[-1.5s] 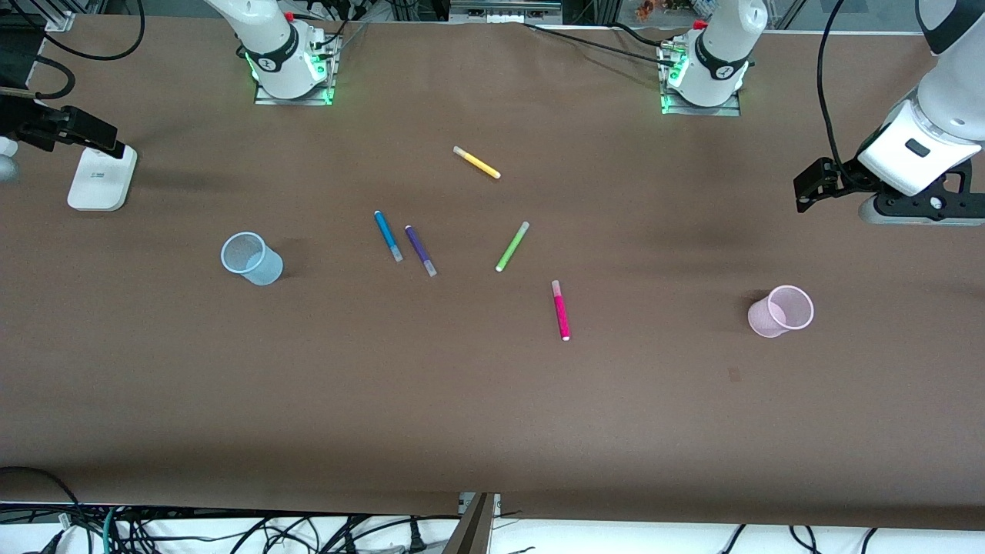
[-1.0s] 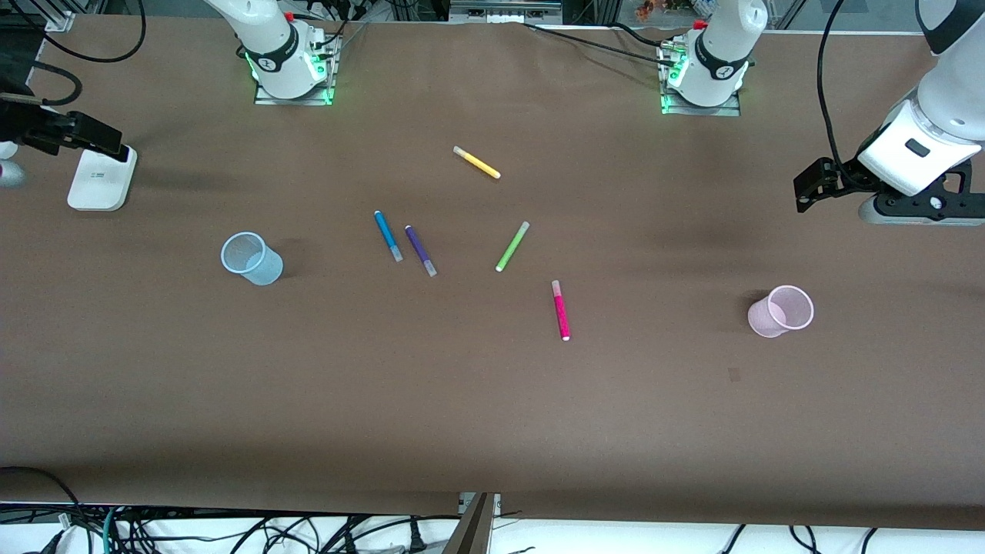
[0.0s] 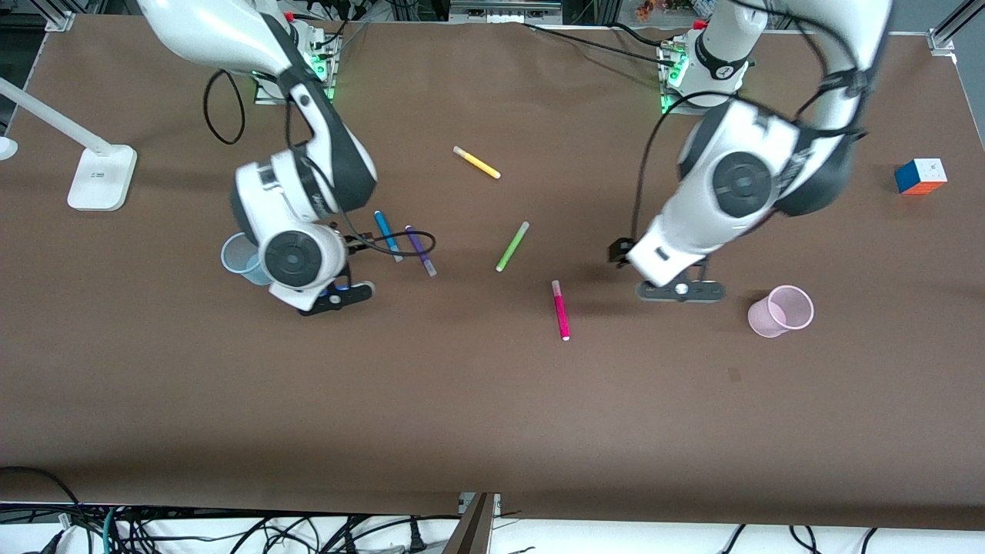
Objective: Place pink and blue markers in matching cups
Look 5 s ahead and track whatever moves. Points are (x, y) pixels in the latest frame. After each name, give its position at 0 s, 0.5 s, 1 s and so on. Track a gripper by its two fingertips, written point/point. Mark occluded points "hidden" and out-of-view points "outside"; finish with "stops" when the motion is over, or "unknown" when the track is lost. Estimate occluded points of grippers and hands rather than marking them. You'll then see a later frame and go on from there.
blue marker: (388, 235) (388, 235) hidden hidden hidden hidden (257, 261) (250, 255) (251, 259) stops
pink marker: (560, 309) (560, 309) (560, 309) (559, 310) (590, 314) (643, 315) hidden hidden hidden hidden (783, 308)
robot's left gripper: (616, 262)/(663, 263) (544, 283)/(584, 281) (541, 291)/(580, 292) (548, 291)/(565, 292) (564, 291)/(571, 292) (658, 284)/(666, 287) (774, 255)/(782, 259) (822, 267)/(829, 274) (813, 269)/(835, 289) (797, 261)/(843, 290) (814, 256)/(866, 281)
robot's right gripper: (312, 255)/(357, 244) (353, 269)/(392, 256) (361, 264)/(399, 250) (376, 261)/(396, 254) (378, 268)/(385, 265) (304, 271)/(310, 265) (263, 265)/(265, 257) (262, 257)/(262, 249) (245, 266)/(247, 240) (189, 272)/(214, 234) (172, 243)/(218, 229)

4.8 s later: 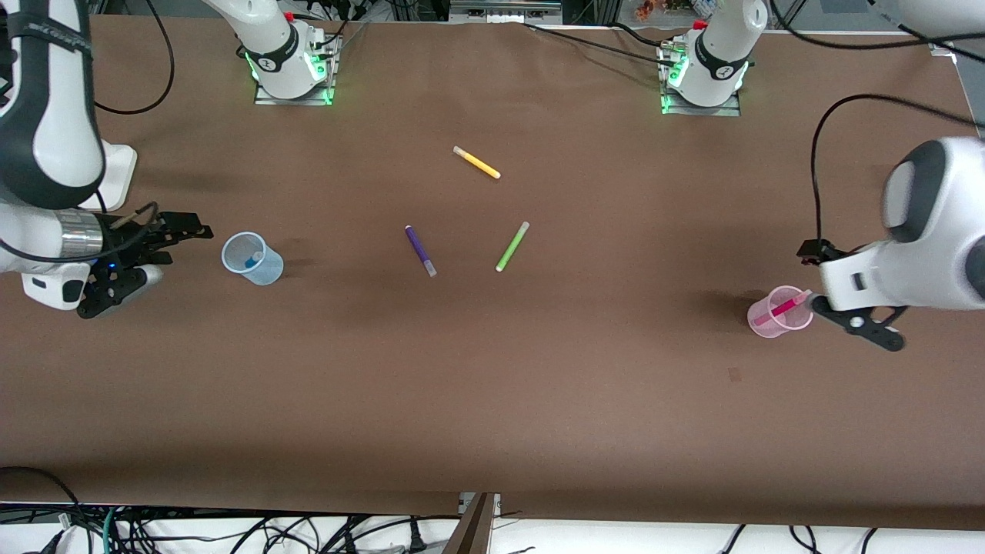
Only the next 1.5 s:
robot's left gripper: (802, 257)/(851, 282) (809, 241)/(865, 267) (795, 227)/(858, 232) (786, 216)/(847, 216)
robot's right gripper: (171, 257)/(208, 233) (153, 218)/(205, 210) (67, 157)/(130, 153) (62, 136)/(126, 136)

